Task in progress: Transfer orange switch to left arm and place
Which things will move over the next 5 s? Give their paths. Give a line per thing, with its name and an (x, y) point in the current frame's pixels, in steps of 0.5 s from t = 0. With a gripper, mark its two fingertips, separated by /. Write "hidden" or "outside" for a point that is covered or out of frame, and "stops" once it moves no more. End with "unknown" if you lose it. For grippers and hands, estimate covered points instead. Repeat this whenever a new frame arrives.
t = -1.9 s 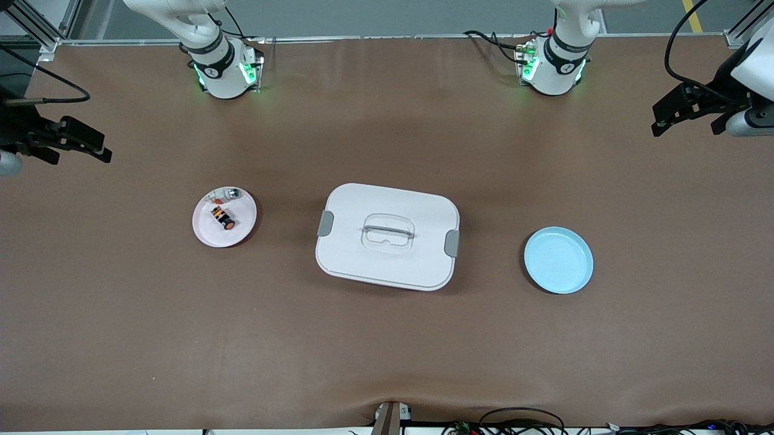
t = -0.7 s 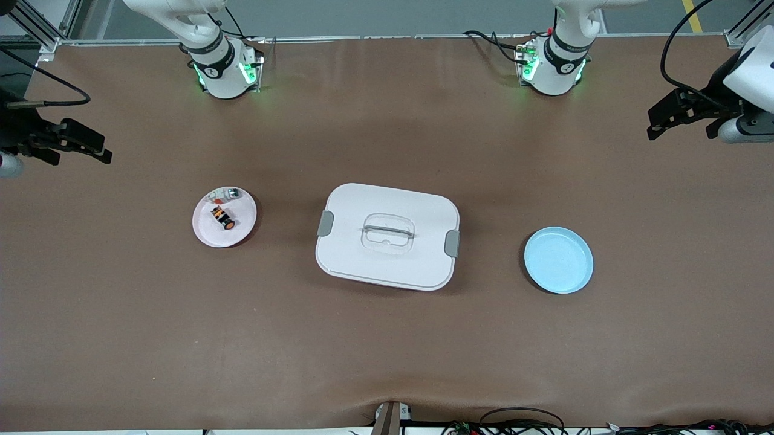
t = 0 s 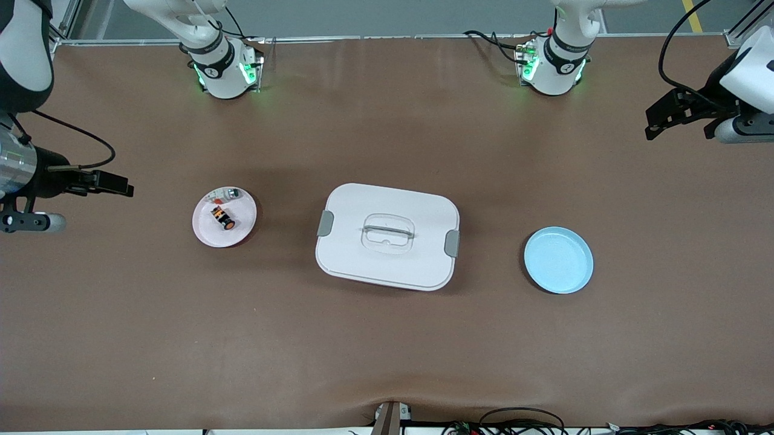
robot's right gripper: (89, 191)/(131, 192) (100, 205)/(140, 207) (120, 205)/(154, 218) (96, 211)/(127, 226) (132, 209)/(158, 232) (169, 201)/(191, 224) (190, 200)/(210, 221) (197, 201)/(215, 221) (202, 203)/(220, 222) (211, 206)/(229, 225) (213, 206)/(231, 224)

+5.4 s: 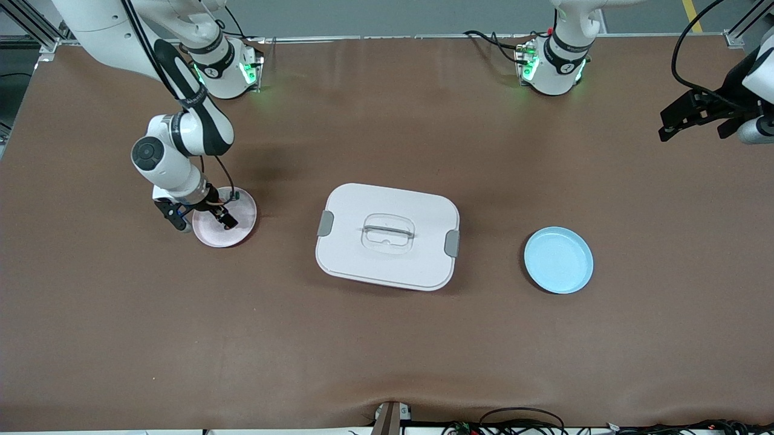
orange and black switch: (223, 217) (223, 216) (221, 220) (252, 218) (307, 207) (361, 190) (412, 172) (447, 167) (464, 178) stops
robot's left gripper: (664, 136)/(717, 134) (663, 137)/(717, 134) (663, 137)/(716, 134) (662, 136)/(715, 134) (658, 134)/(712, 133) (639, 129)/(694, 135) (583, 121)/(629, 137) (541, 125)/(575, 148) (530, 132)/(561, 154) (511, 162)/(542, 182) (477, 167)/(507, 187)
robot's right gripper: (215, 205)/(233, 224) (219, 206)/(232, 221) (213, 203)/(226, 221) (251, 201)/(261, 222) (312, 193)/(319, 217) (373, 182)/(373, 212) (428, 161)/(426, 193) (461, 160)/(456, 194) (480, 173)/(474, 206) stops

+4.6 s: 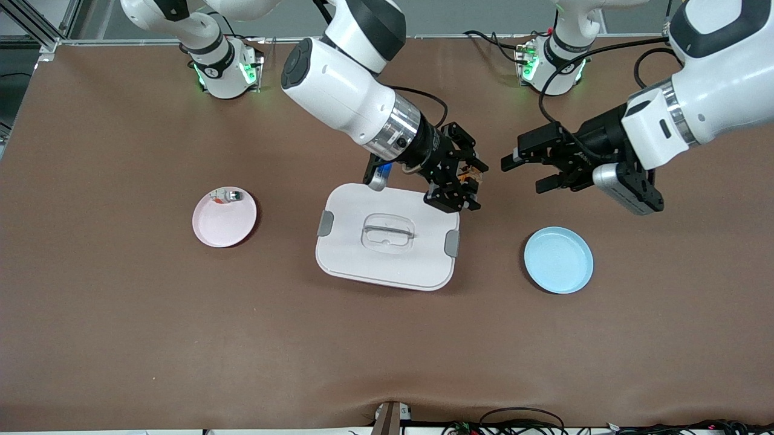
orange and black switch: (469, 179) (469, 179) (468, 180) (471, 186) (478, 200) (503, 208) (533, 216) (561, 222) (576, 229) (579, 238) (571, 248)
robot's left gripper: (504, 165)/(536, 186) (470, 169)/(500, 189) (461, 172)/(489, 189) (461, 175)/(476, 184) (469, 180)/(485, 190) (494, 187)/(510, 196) (536, 201)/(551, 212) (568, 206)/(579, 220) (583, 217)/(591, 232) (590, 229)/(594, 244) (579, 244)/(580, 259)
robot's right gripper: (485, 173)/(478, 207) (487, 173)/(480, 207) (488, 173)/(480, 207) (488, 174)/(480, 208) (487, 172)/(478, 211) (457, 173)/(455, 215) (403, 176)/(433, 200) (332, 203)/(372, 200) (221, 210)/(265, 197) (138, 187)/(186, 181) (86, 185)/(135, 184)

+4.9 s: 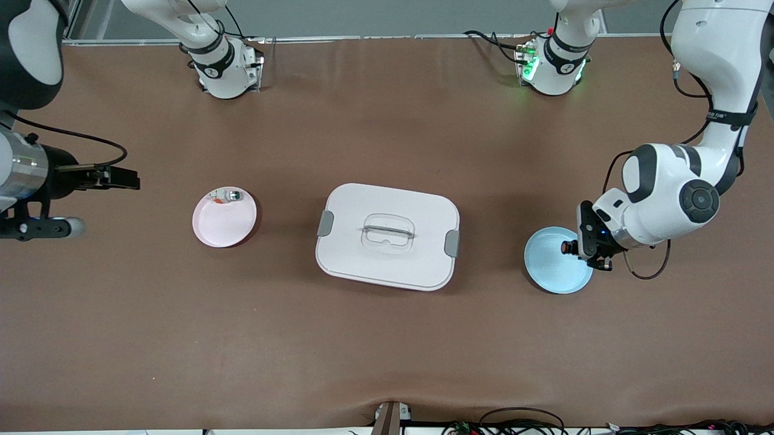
orange and black switch: (572, 248) (562, 250) (561, 254) stops
robot's left gripper: (580, 243)/(582, 257) (568, 247)/(569, 261) (566, 251)/(566, 264) (563, 253)/(563, 265) (571, 245)/(575, 274) (588, 233)/(600, 266) (603, 210)/(631, 241) (612, 187)/(655, 207) (623, 171)/(673, 178) (639, 165)/(692, 169) (651, 163)/(705, 167)
robot's right gripper: (89, 185)/(138, 183) (90, 184)/(140, 187) (88, 184)/(138, 185) (82, 178)/(133, 178) (81, 171)/(130, 172) (80, 175)/(127, 177) (74, 169)/(121, 172) stops

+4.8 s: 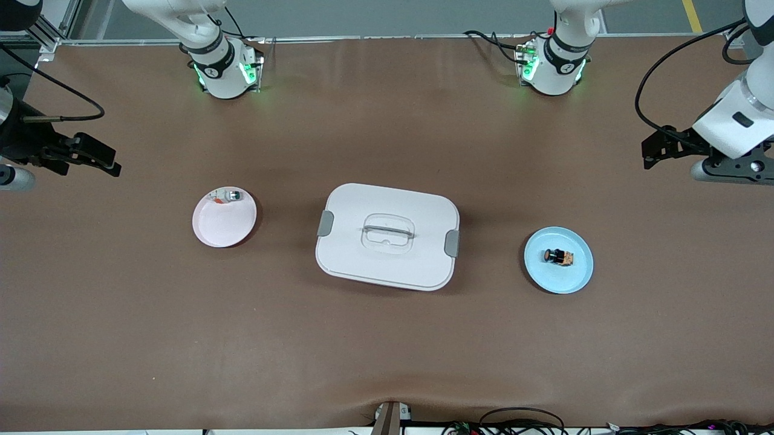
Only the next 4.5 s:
robot's left gripper: (648, 164)/(701, 168) (646, 160)/(699, 159) (637, 157)/(689, 155) (640, 156)/(692, 155) (643, 156)/(696, 156) (657, 152)/(710, 150) (656, 143)/(710, 142) (658, 138)/(711, 136) (655, 132)/(708, 130) (651, 130)/(703, 128)

